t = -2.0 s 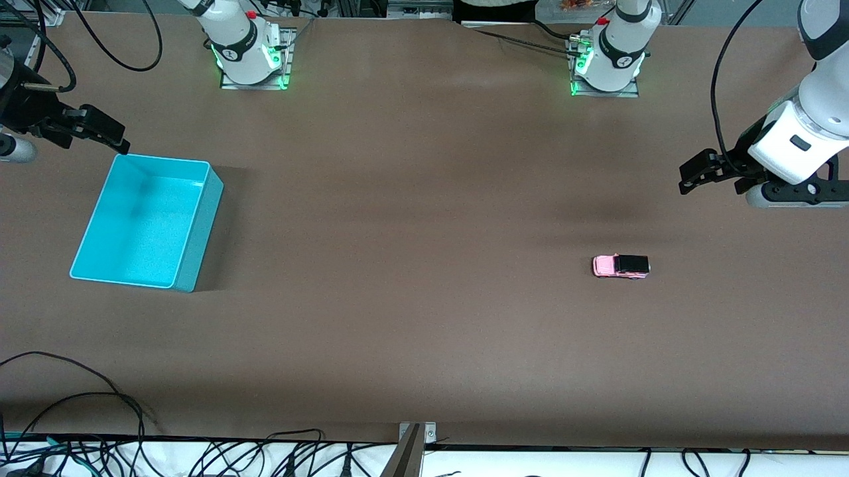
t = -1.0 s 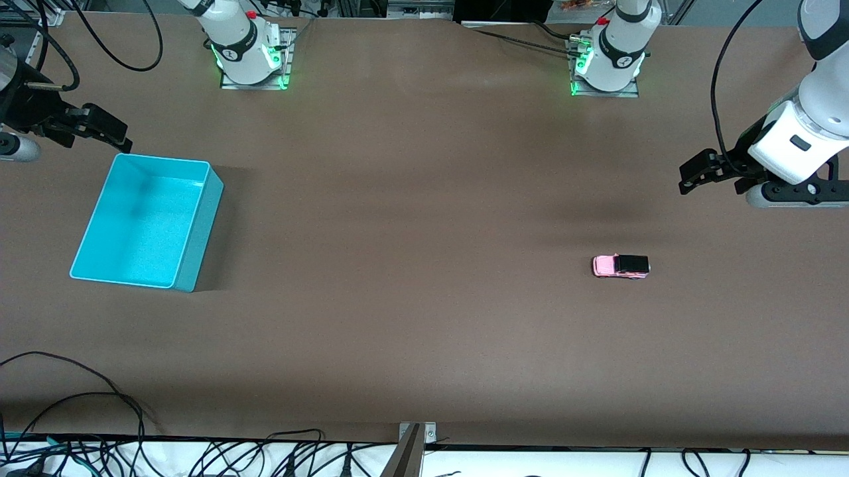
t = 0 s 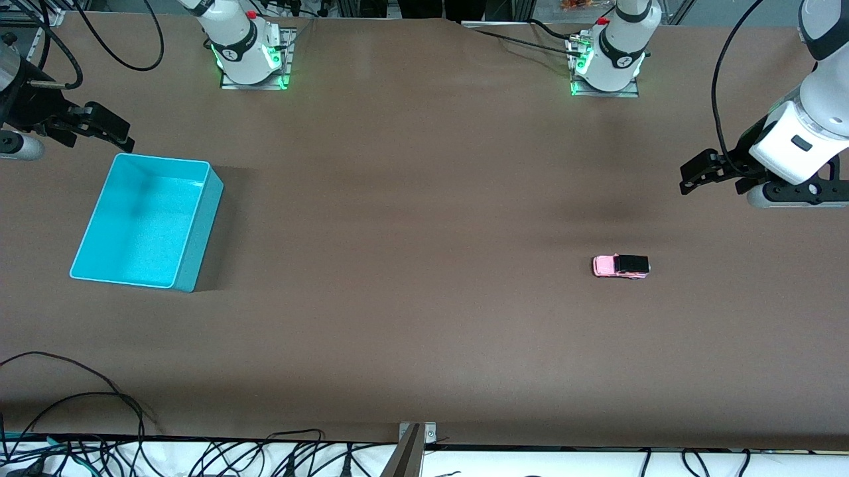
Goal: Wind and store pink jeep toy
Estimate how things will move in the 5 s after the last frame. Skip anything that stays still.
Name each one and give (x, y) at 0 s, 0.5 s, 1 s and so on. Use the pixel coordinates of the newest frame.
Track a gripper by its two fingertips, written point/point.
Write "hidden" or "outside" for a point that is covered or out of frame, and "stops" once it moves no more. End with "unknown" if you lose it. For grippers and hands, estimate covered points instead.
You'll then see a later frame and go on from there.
robot's left gripper: (684, 189)/(736, 188) (684, 186)/(735, 186) (692, 184)/(745, 183) (692, 183)/(745, 182) (689, 182)/(742, 182) (680, 187)/(732, 187) (680, 187)/(732, 187) (680, 186)/(732, 186) (680, 187)/(732, 186) (670, 206)/(714, 189) (655, 248)/(678, 212)

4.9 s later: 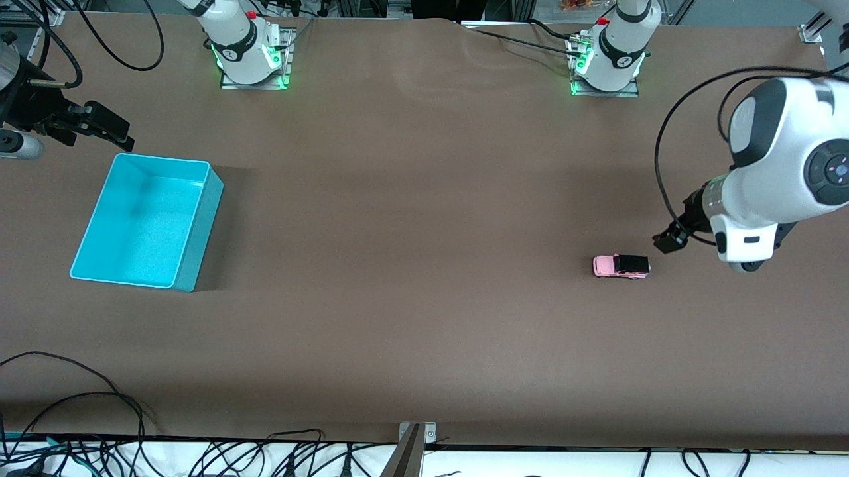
pink toy jeep: (621, 266) (621, 266) (621, 266) (620, 266) (619, 265) (612, 263) (581, 250) (553, 238) (557, 239) (589, 245) (633, 249)
robot's left gripper: (657, 238)/(685, 205) (639, 273)/(648, 235) (631, 280)/(631, 244) (634, 280)/(630, 246) (631, 274)/(628, 250) (627, 272)/(625, 255) (585, 254)/(584, 236) (560, 244)/(558, 227) (562, 244)/(560, 227) (594, 250)/(593, 234) (654, 257)/(652, 240)

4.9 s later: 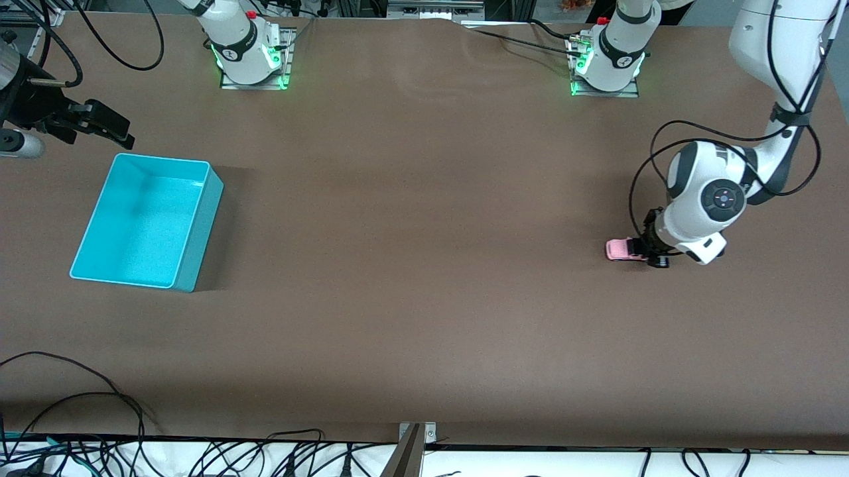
pink toy jeep: (634, 249) (626, 249) (619, 249) (560, 247) (466, 245) (365, 241) (288, 238) (226, 236) stops
robot's left gripper: (644, 256)/(643, 239) (669, 257)/(666, 241) (672, 268)/(669, 238) (681, 269)/(680, 232) (690, 274)/(708, 236) (697, 257)/(740, 234) (702, 229)/(753, 224) (700, 206)/(752, 206) (715, 202)/(767, 200) (700, 183)/(752, 180) (697, 176)/(750, 173)
robot's right gripper: (77, 139)/(129, 144) (77, 139)/(129, 144) (77, 139)/(129, 144) (77, 139)/(129, 144) (76, 139)/(129, 144) (76, 139)/(129, 144) (76, 139)/(129, 144) (77, 142)/(129, 147) (105, 173)/(148, 188) (153, 199)/(176, 233) (201, 211)/(204, 247)

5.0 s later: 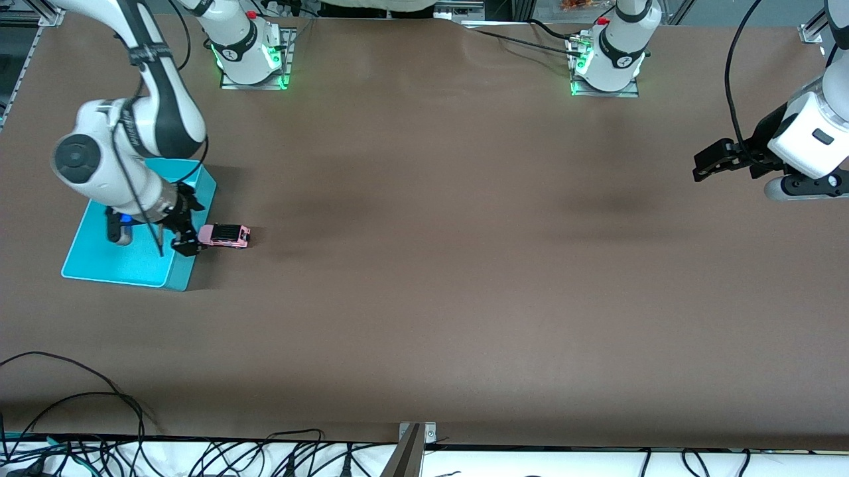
pink toy jeep: (224, 236) (224, 236) (224, 236) (212, 234) (192, 231) (158, 224) (124, 209) (139, 210) (154, 216) stops
robot's right gripper: (202, 211)/(204, 247) (221, 215)/(220, 249) (232, 220)/(229, 252) (234, 228)/(232, 247) (226, 222)/(224, 242) (163, 211)/(169, 233) (123, 195)/(139, 211) (138, 197)/(155, 208) (146, 199)/(168, 211) (131, 200)/(163, 216) (90, 195)/(132, 208)

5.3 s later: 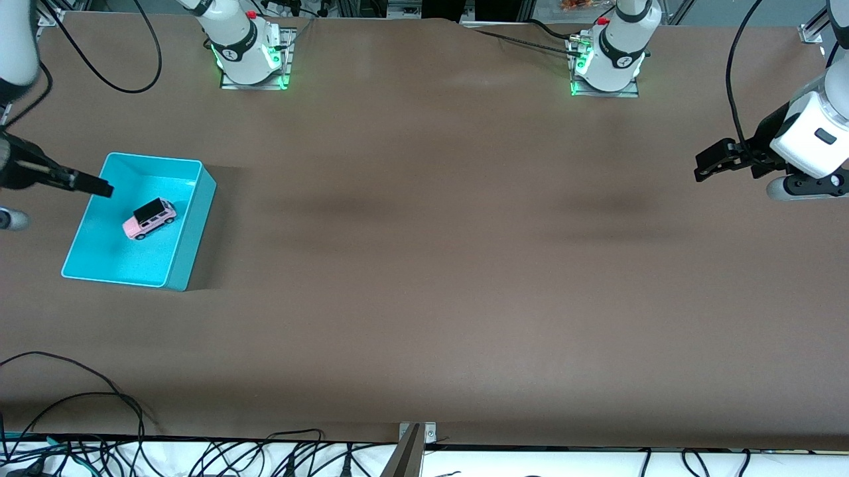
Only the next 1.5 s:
robot's right gripper: (64, 181)/(110, 191) (44, 149)/(94, 159) (51, 151)/(102, 160) (51, 152)/(101, 161)

